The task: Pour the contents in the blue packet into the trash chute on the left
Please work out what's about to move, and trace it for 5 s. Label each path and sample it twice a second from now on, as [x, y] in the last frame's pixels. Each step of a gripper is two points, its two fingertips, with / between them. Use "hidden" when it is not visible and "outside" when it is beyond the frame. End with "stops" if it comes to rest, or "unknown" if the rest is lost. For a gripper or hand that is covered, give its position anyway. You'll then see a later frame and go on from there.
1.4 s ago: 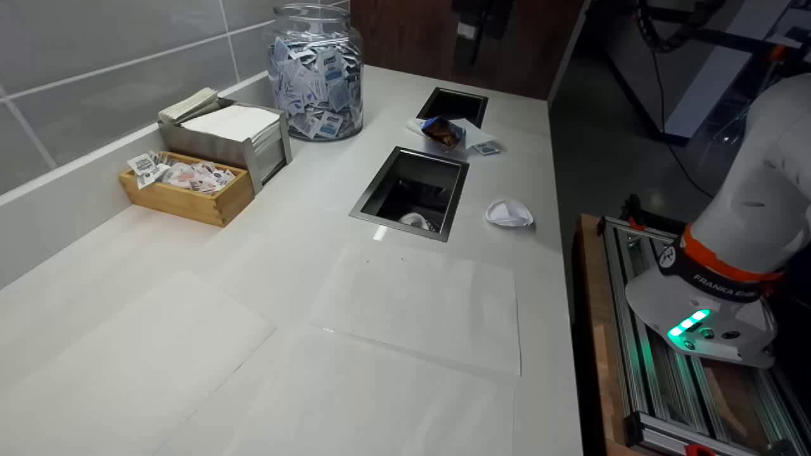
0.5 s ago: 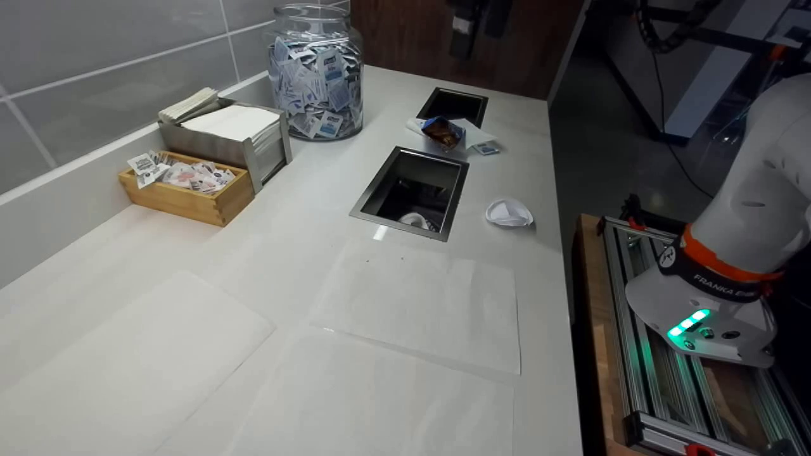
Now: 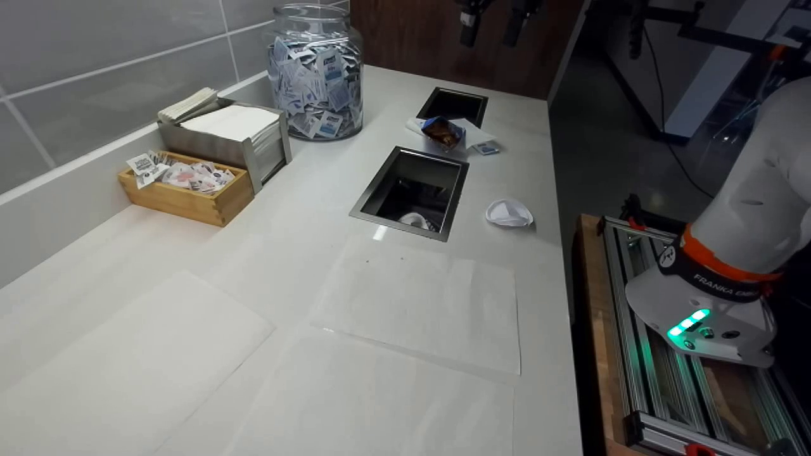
gripper: [507, 45]/[469, 47] [513, 53]/[474, 52] [523, 59]/[482, 54] [498, 76]/[459, 71] [480, 80]/[442, 76] [471, 94]/[436, 89] [460, 109]/[427, 105] [463, 117]/[429, 115] [461, 124]/[428, 123] [457, 130]/[432, 129] [446, 128]/[439, 128]

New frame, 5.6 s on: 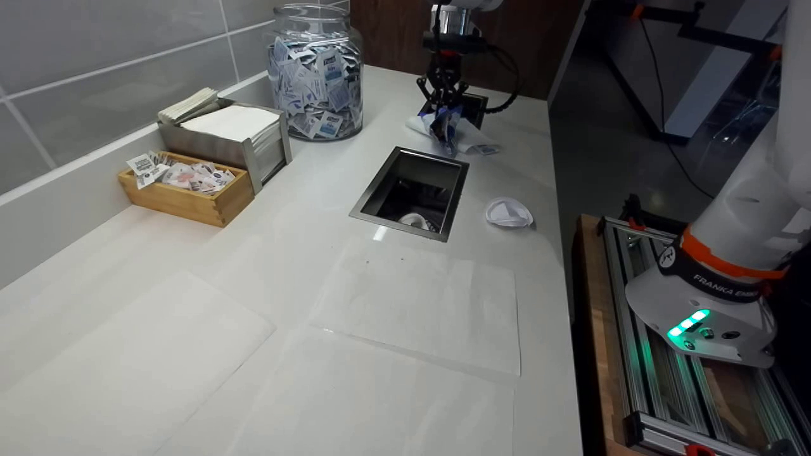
blue snack packet: [445, 128] [439, 121] [440, 119] [433, 120] [435, 131] [439, 132] [453, 120] [460, 112] [454, 106] [444, 103] [423, 104]
gripper: [439, 120]/[439, 120] [436, 112]/[435, 112] [437, 112]/[437, 112] [427, 109]/[427, 109] [433, 118]/[432, 118] [436, 115]/[436, 115] [447, 106]/[446, 105] [452, 96]/[452, 96] [448, 88]/[447, 88] [438, 86]/[438, 86] [416, 90]/[416, 90]

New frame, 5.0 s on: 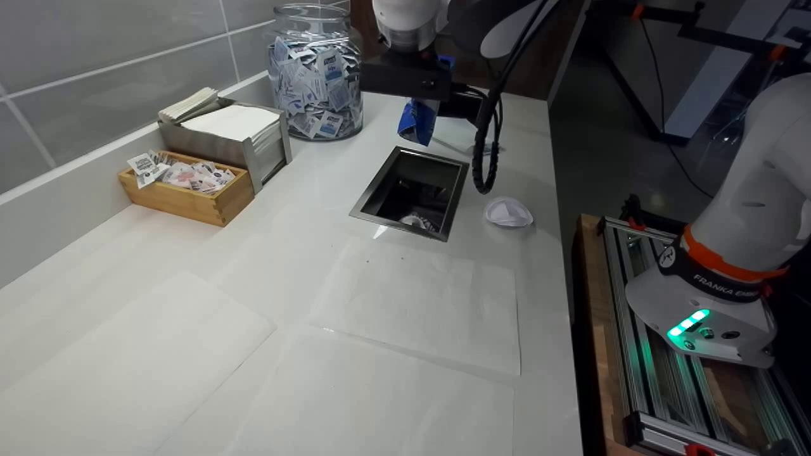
blue snack packet: [423, 104] [426, 113] [435, 106] [445, 98] [455, 83] [439, 86] [430, 97] [444, 99] [444, 90] [433, 86] [421, 99]
gripper: [416, 90]/[416, 90] [416, 100]/[415, 100] [440, 93]/[440, 93] [439, 82]/[438, 82] [451, 62]/[450, 61] [431, 67]/[430, 67] [417, 85]/[417, 85] [440, 87]/[439, 87] [435, 72]/[435, 72] [426, 70]/[425, 70] [411, 85]/[410, 85]

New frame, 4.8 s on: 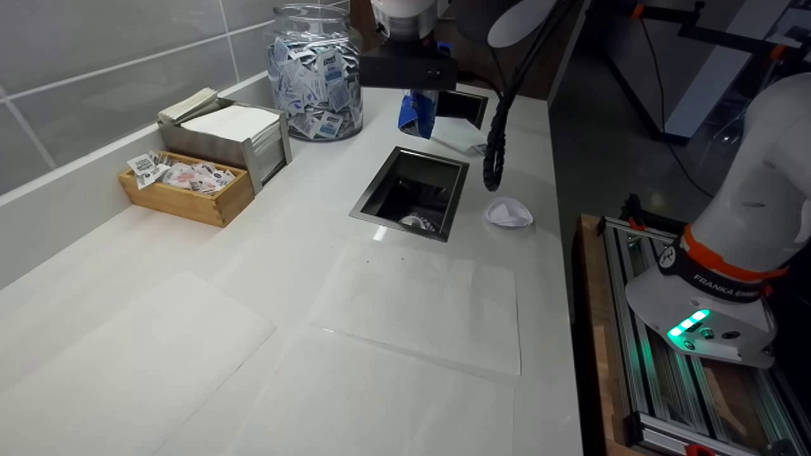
blue snack packet: [422, 95] [420, 106] [418, 111] [416, 116] [405, 117] [393, 118] [381, 121] [370, 133] [363, 148] [360, 163] [360, 163]
gripper: [413, 80]/[413, 80] [413, 89]/[412, 89] [423, 91]/[423, 91] [412, 100]/[412, 100] [385, 99]/[384, 98] [373, 109]/[373, 109] [378, 107]/[378, 107] [366, 122]/[365, 122] [360, 136]/[359, 136] [365, 142]/[350, 140] [383, 134]/[345, 129]

